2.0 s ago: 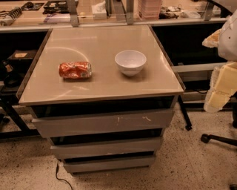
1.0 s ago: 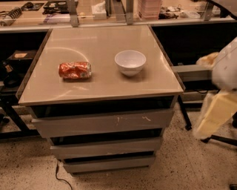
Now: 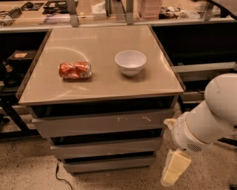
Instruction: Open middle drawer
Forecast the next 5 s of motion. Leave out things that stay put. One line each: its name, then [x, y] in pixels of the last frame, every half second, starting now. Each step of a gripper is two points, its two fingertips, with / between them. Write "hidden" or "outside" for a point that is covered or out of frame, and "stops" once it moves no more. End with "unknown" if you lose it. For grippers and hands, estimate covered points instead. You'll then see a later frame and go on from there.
robot gripper: [164, 121]/[166, 184] [162, 127]/[163, 186] [154, 140]/[153, 189] [148, 150]/[145, 189] [145, 153]/[141, 189] [143, 150]/[138, 189] [136, 143]/[128, 189] [131, 140]/[124, 183] [128, 140]/[121, 181] [127, 139]/[121, 178] [125, 138]/[121, 176]

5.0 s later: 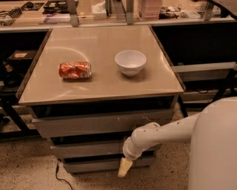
gray wooden drawer: [107, 145] [107, 146] [107, 148] [107, 150] [107, 155] [107, 156] [107, 156] [107, 156] [107, 157] [108, 158] [108, 159]
robot gripper: [125, 138]/[121, 176] [125, 140]/[121, 179] [125, 142]/[122, 182] [127, 146]/[124, 185] [133, 155]/[131, 189] [131, 154]/[129, 189] [130, 152]/[128, 189] [129, 153]/[127, 189] [131, 155]/[130, 189] [135, 158]/[135, 189] [139, 161]/[140, 189]

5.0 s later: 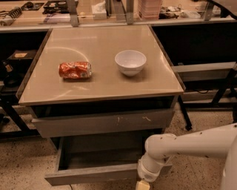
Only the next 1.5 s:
gray wooden drawer: [108, 159] [108, 164] [108, 167] [108, 167]
robot gripper: [139, 161]/[140, 189] [146, 169]/[147, 189] [150, 174]/[152, 189] [150, 174]/[153, 189]

